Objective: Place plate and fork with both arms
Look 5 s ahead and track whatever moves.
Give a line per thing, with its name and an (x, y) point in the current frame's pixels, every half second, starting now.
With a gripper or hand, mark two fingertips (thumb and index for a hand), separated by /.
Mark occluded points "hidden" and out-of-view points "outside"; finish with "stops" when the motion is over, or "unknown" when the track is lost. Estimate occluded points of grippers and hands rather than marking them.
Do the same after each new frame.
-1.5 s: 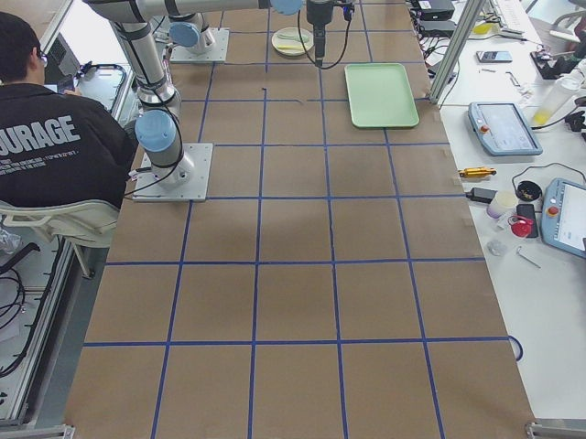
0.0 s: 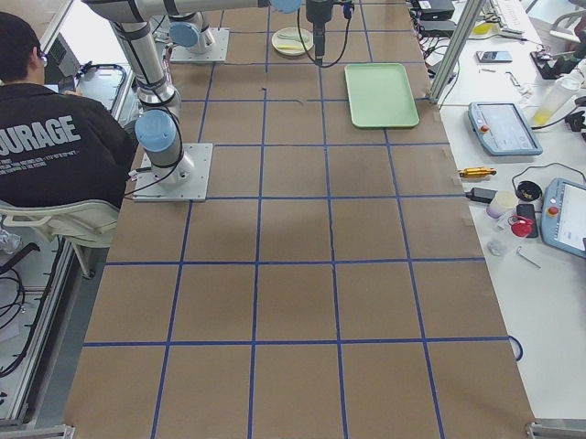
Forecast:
cream round plate: (292, 41) (292, 41) (292, 41) (292, 41) (292, 41) (292, 41) (292, 41) (296, 40) (306, 38) (316, 36) (332, 39)
yellow plastic fork: (292, 46) (292, 46) (292, 46) (292, 46) (292, 46) (292, 46) (292, 46) (296, 45) (306, 43) (316, 41) (332, 45)
pale green spoon: (291, 37) (291, 37) (291, 37) (291, 37) (291, 37) (291, 37) (291, 37) (295, 37) (305, 35) (315, 33) (330, 36)
robot's left gripper: outside outside outside outside (298, 3)/(299, 13) (291, 17)/(291, 27) (290, 23)/(289, 30) (289, 28)/(289, 28) (295, 26)/(295, 27) (309, 18)/(309, 19) (327, 25)/(327, 25)

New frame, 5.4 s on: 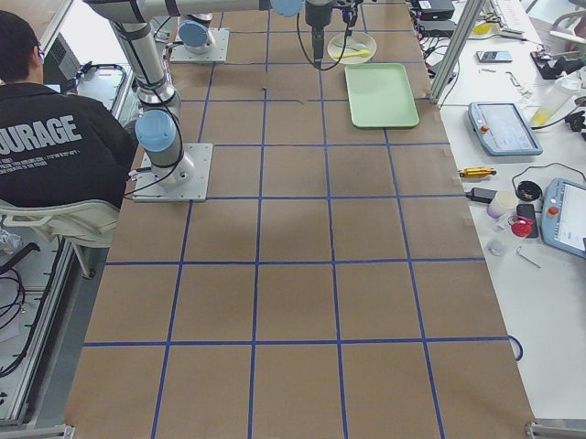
cream round plate: (352, 48) (371, 69) (381, 83) (385, 92) stops
yellow plastic fork: (352, 55) (370, 76) (380, 89) (384, 98) stops
pale green spoon: (350, 46) (368, 68) (378, 81) (383, 90) stops
black smartphone: hidden hidden hidden (70, 85) (77, 80) (79, 77) (81, 74) (77, 74) (72, 75) (66, 71) (59, 63)
person's hand: outside outside outside outside (79, 86)/(90, 83) (80, 83)/(91, 79) (81, 79)/(93, 74) (77, 79)/(89, 74) (72, 79)/(83, 75) (67, 77)/(77, 71) (60, 70)/(70, 63)
robot's left gripper: (347, 35)/(348, 35) (364, 54)/(365, 55) (374, 74)/(374, 74) (376, 79)/(376, 80) (373, 68)/(377, 73) (352, 33)/(357, 42) (324, 1)/(329, 12) outside stops
robot's right gripper: (316, 52)/(317, 69) (316, 52)/(317, 69) (316, 52)/(316, 69) (316, 52)/(317, 69) (316, 53)/(317, 69) (316, 53)/(317, 69) (316, 53)/(317, 69) (316, 52)/(317, 69) (316, 52)/(317, 69) (321, 56)/(323, 72) (347, 74)/(349, 90)

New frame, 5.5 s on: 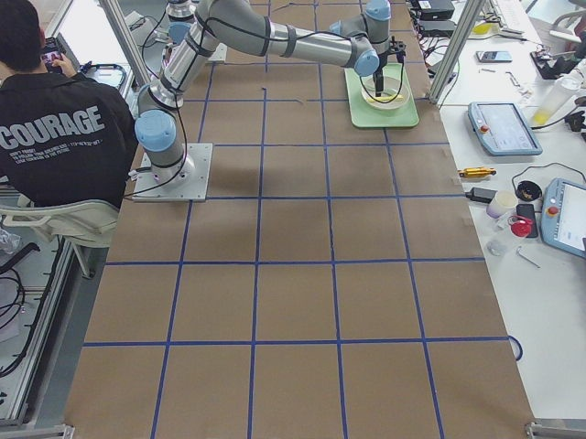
yellow plastic fork: (385, 98) (385, 98) (385, 98) (385, 98) (385, 97) (385, 97) (385, 101) (385, 107) (384, 113) stops
black smartphone: (51, 55) (49, 52) (46, 48) (44, 46) (44, 49) (45, 52) (41, 55) (35, 58) (35, 60) (38, 59) (40, 58)
person's hand: (53, 62)/(62, 55) (48, 58)/(59, 50) (44, 53)/(56, 46) (41, 50)/(54, 43) (42, 52)/(55, 45) (44, 54)/(56, 48) (40, 57)/(52, 51) (35, 60)/(47, 54) (35, 61)/(47, 56) (37, 61)/(50, 55) (39, 60)/(51, 53)
robot's right gripper: (376, 83)/(378, 98) (381, 85)/(382, 101) (377, 91)/(379, 104) (375, 96)/(377, 106) (376, 102)/(376, 103) (378, 97)/(378, 98) (382, 108)/(383, 109) (380, 114)/(380, 115) (377, 118)/(377, 119) (371, 119)/(373, 124) (370, 110)/(374, 125)

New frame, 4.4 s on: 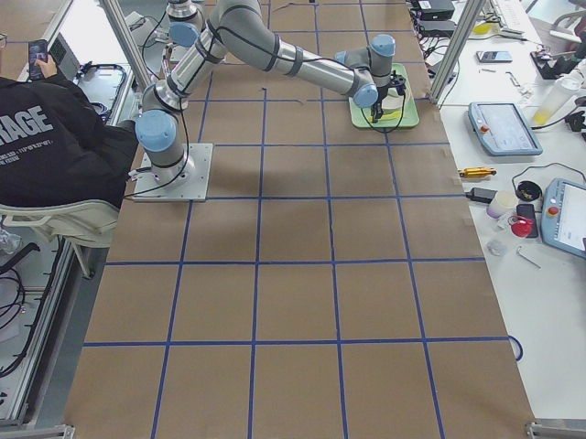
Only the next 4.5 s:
black smartphone: (38, 59) (39, 58) (41, 57) (47, 59) (55, 63) (59, 70) (62, 78) (63, 83) (60, 84) (58, 84)
person's hand: (37, 61)/(49, 55) (38, 60)/(51, 53) (40, 59)/(52, 52) (47, 62)/(58, 55) (57, 68)/(67, 61) (60, 74)/(70, 70) (63, 79)/(73, 78) (64, 83)/(73, 84) (60, 84)/(70, 85) (59, 84)/(69, 85)
robot's right gripper: (372, 119)/(373, 123) (370, 112)/(373, 126) (372, 95)/(376, 111) (358, 73)/(362, 90) (325, 64)/(328, 81) (314, 65)/(316, 82) stops

